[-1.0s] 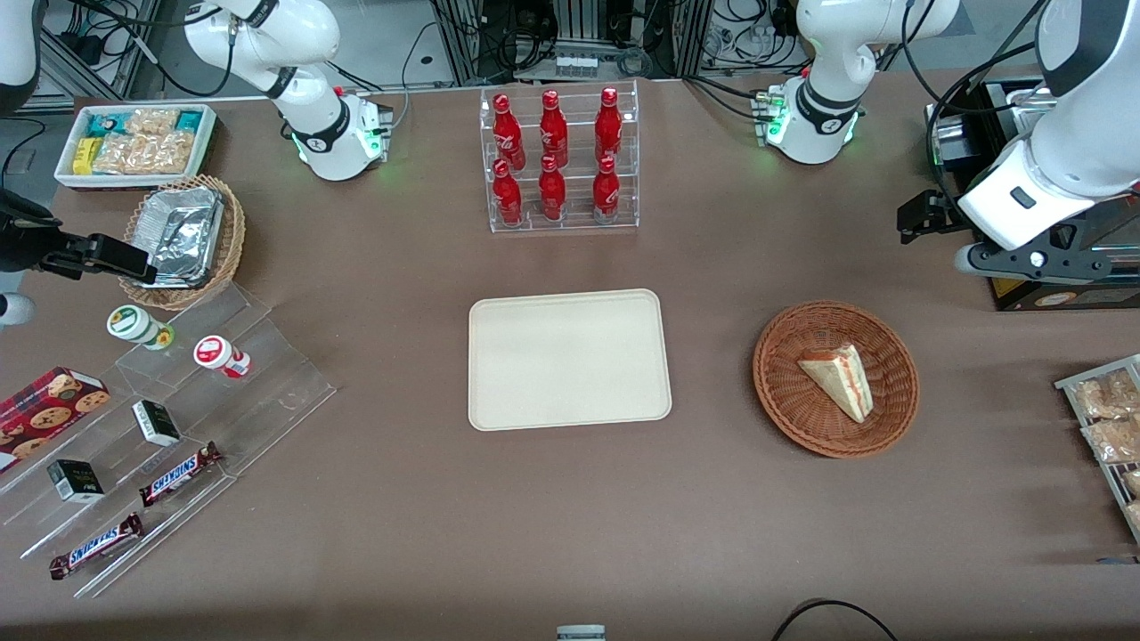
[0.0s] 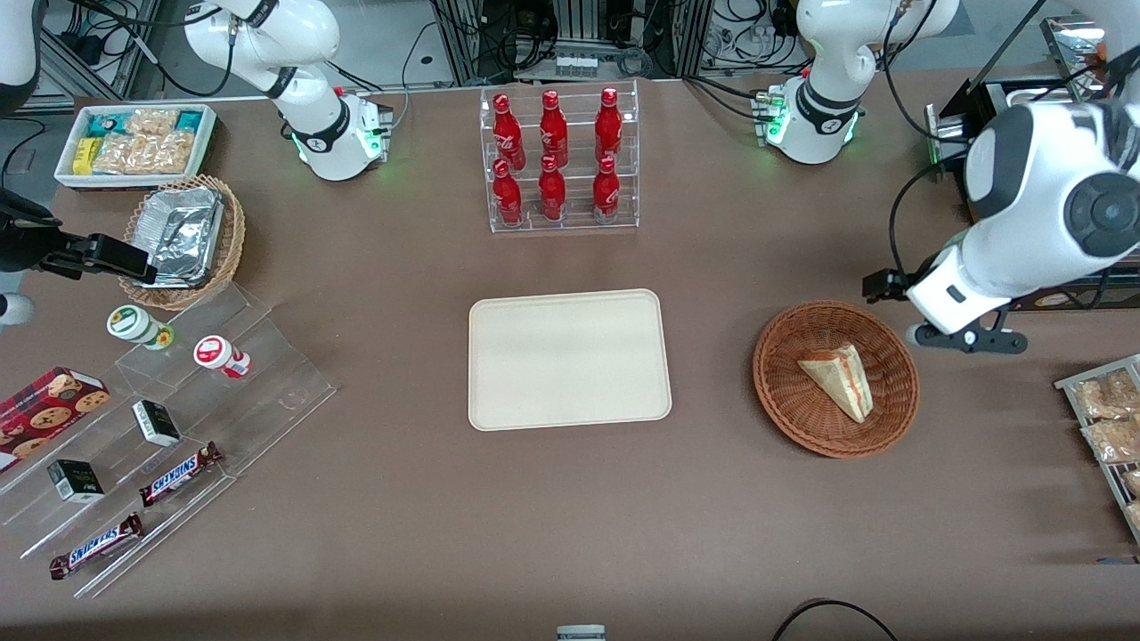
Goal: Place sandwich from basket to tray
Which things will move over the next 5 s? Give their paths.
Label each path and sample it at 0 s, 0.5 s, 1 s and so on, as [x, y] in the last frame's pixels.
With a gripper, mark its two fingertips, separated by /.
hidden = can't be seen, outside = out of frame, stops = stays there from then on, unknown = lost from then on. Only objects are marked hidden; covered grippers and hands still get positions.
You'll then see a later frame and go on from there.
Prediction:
triangular sandwich: [841, 379] [841, 379] [841, 379] [841, 379] [841, 379] [841, 379] [840, 379] [834, 375] [788, 370] [709, 366] [640, 363]
gripper: [872, 297]/[933, 302] [855, 326]/[911, 329] [846, 345]/[898, 338] [842, 368]/[882, 343] [838, 376]/[872, 346] [831, 380]/[862, 349] [830, 376]/[850, 355] [839, 362]/[850, 354] [794, 353]/[802, 350] [706, 340]/[714, 339] [638, 335]/[646, 334]

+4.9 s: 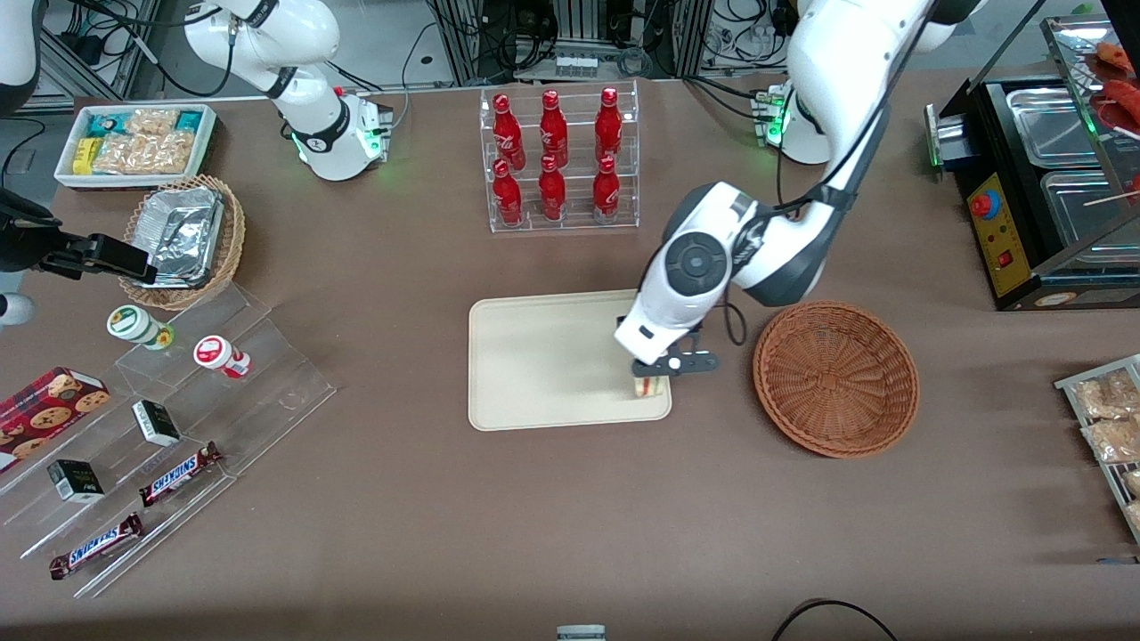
triangular sandwich: [647, 363] [597, 360] [574, 356] stops
gripper: [647, 336]/[655, 335] [593, 335]/[601, 334] [568, 331]/[576, 329] [573, 340]/[581, 338] [572, 342]/[579, 340] [552, 348]/[589, 338] [550, 349]/[598, 339] [584, 358]/[638, 346] [680, 359]/[740, 351] [771, 352]/[833, 352] [842, 317]/[907, 319]

